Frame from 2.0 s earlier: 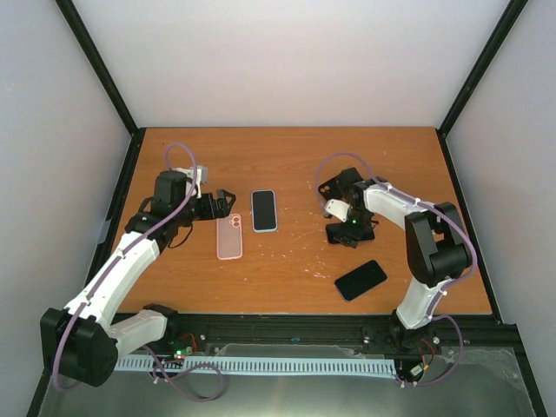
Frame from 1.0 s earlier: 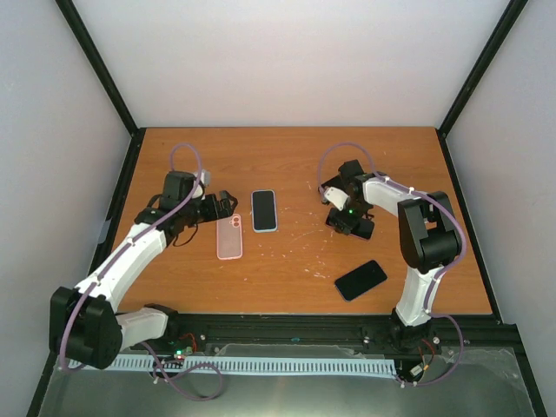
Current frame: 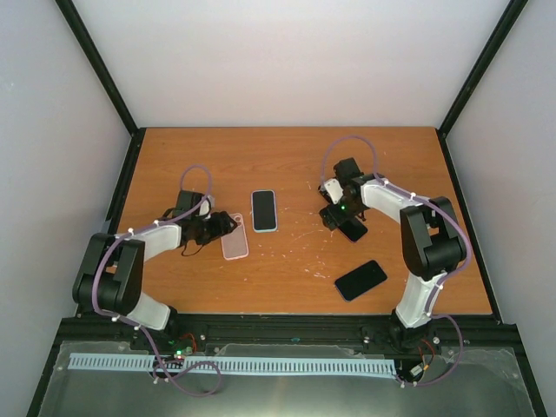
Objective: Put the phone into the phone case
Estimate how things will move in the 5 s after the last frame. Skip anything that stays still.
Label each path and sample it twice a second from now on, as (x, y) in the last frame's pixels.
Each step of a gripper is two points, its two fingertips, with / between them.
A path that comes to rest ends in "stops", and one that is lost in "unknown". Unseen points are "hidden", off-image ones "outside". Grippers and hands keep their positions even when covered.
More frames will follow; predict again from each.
pink phone case: (234, 236) (243, 235) (247, 237) (252, 238) (255, 240) (255, 240) (255, 240) (255, 240) (255, 240) (257, 241) (262, 246)
black phone with purple edge: (344, 223) (345, 222) (338, 227) (330, 233) (321, 238) (291, 233) (256, 223) (246, 232) (249, 235) (255, 239) (261, 244)
robot's left gripper: (220, 232)/(236, 224) (228, 234)/(240, 228) (231, 234)/(239, 230) (237, 240)/(245, 237) (242, 246)/(253, 242) (216, 229)/(233, 215) (198, 228)/(214, 210) (199, 230)/(215, 212) (199, 232)/(215, 215) (207, 233)/(219, 219) (213, 234)/(222, 223)
robot's right gripper: (325, 225)/(346, 211) (331, 231)/(351, 214) (331, 229)/(348, 217) (325, 230)/(343, 221) (308, 240)/(328, 232) (279, 236)/(299, 228) (244, 225)/(264, 215) (233, 236)/(251, 224) (240, 240)/(258, 227) (243, 242)/(262, 229) (249, 245)/(270, 236)

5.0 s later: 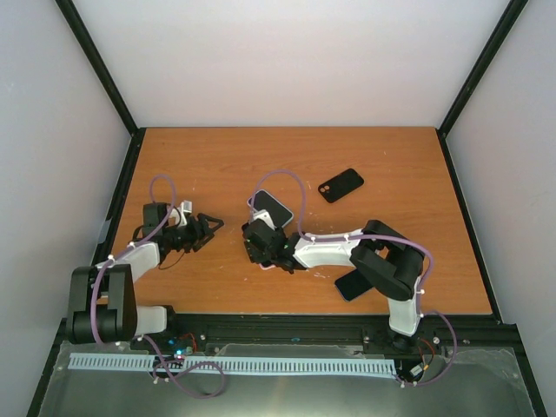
robot's left gripper: (213, 234)/(222, 223) (222, 239)/(231, 228) (226, 237)/(233, 229) (233, 236)/(239, 230) (241, 235)/(246, 230) (243, 235)/(248, 232) (249, 234)/(252, 232) (251, 236)/(256, 232) (243, 237)/(252, 232) (248, 245)/(251, 243) (248, 244)/(251, 242)
robot's right gripper: (250, 245)/(270, 236) (255, 247)/(280, 241) (259, 248)/(280, 243) (270, 240)/(283, 238) (270, 243)/(280, 242) (266, 245)/(275, 245) (266, 247)/(273, 247) (268, 248)/(275, 248) (270, 249)/(278, 249) (267, 249)/(275, 250) (264, 247)/(271, 248)

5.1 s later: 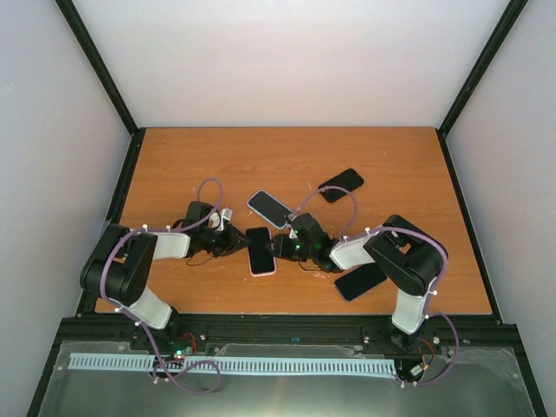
pink phone case: (261, 252) (258, 252) (256, 253) (256, 252) (257, 254) (259, 254) (262, 251) (262, 240) (262, 229) stops
black phone with purple edge: (260, 251) (257, 252) (255, 252) (255, 252) (255, 253) (257, 253) (260, 250) (261, 239) (262, 228) stops
robot's left gripper: (248, 244)/(251, 241) (247, 245)/(251, 242) (246, 248)/(251, 244) (245, 248)/(250, 244) (246, 250)/(251, 246) (246, 251)/(253, 244) (243, 232)/(256, 223) (242, 214)/(248, 211) (247, 212)/(246, 214) (246, 211)/(244, 212) (247, 210)/(247, 210)
robot's right gripper: (264, 247)/(271, 248) (263, 249)/(270, 251) (260, 245)/(267, 247) (258, 245)/(265, 248) (258, 249)/(264, 251) (260, 250)/(262, 251) (266, 245)/(268, 246) (272, 225)/(274, 225) (270, 218)/(270, 218) (270, 220)/(269, 221) (269, 222)/(269, 223)

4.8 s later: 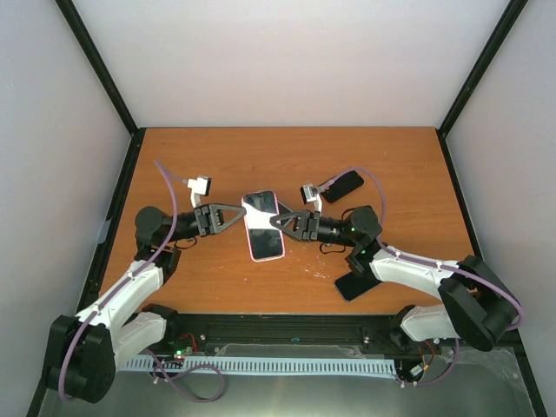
pink phone case: (262, 226) (263, 228) (266, 220) (267, 230) (268, 239) (269, 243) (268, 242) (268, 239) (268, 237) (267, 239) (267, 242)
black phone with purple edge: (262, 226) (262, 227) (266, 219) (267, 229) (268, 238) (269, 242) (268, 242) (268, 239) (268, 237) (267, 238) (267, 242)
robot's left gripper: (246, 210)/(246, 210) (248, 210)/(248, 210) (249, 218)/(249, 215) (251, 221)/(250, 222) (253, 214)/(252, 216) (254, 215)/(254, 216) (254, 215)/(254, 216) (255, 215)/(255, 216) (255, 216)/(255, 217) stops
robot's right gripper: (270, 221)/(269, 222) (269, 223)/(268, 224) (273, 214)/(274, 215) (270, 225)/(271, 224) (274, 237)/(275, 236) (274, 236)/(275, 234) (273, 230)/(274, 229) (272, 227)/(273, 227) (272, 226)/(274, 226) (269, 216)/(273, 216) (273, 217)/(274, 217)

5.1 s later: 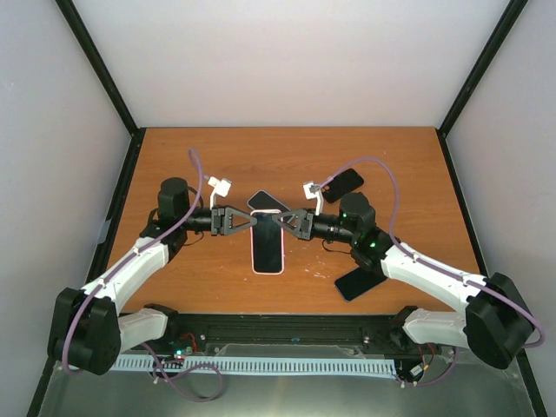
pink phone case: (268, 242) (268, 238) (270, 232) (275, 225) (273, 221) (264, 230) (255, 239) (246, 244) stops
black phone with purple edge: (268, 242) (268, 238) (270, 232) (275, 225) (273, 221) (263, 230) (254, 239) (246, 244) stops
robot's left gripper: (256, 220)/(256, 220) (256, 216)/(256, 216) (256, 213)/(257, 213) (255, 227)/(258, 223) (258, 232)/(259, 230) (255, 227)/(261, 223) (231, 203)/(250, 202) (208, 198)/(233, 198) (207, 200)/(232, 200) (206, 198)/(232, 200) (205, 201)/(232, 205)
robot's right gripper: (273, 217)/(274, 217) (271, 225)/(277, 222) (277, 236)/(278, 236) (283, 225)/(284, 226) (281, 223)/(282, 224) (285, 232)/(286, 233) (276, 247)/(279, 248) (245, 244)/(248, 244) (244, 246)/(253, 246) (273, 216)/(283, 219) (321, 198)/(332, 203)

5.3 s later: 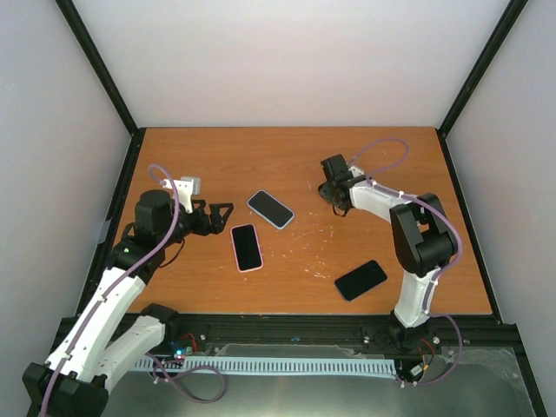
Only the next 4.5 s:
black phone case: (341, 185) (341, 185) (341, 185) (341, 185) (340, 185) (340, 186) (338, 208) (327, 221) (317, 234) (311, 242)
robot's right gripper: (331, 192)/(340, 198) (338, 189)/(349, 193) (341, 186)/(351, 183) (357, 178)/(366, 182) (353, 187)/(359, 192) (351, 188)/(353, 190) (350, 209)/(351, 210) (324, 233)/(325, 233) (320, 240)/(332, 242) (332, 240)/(355, 257)

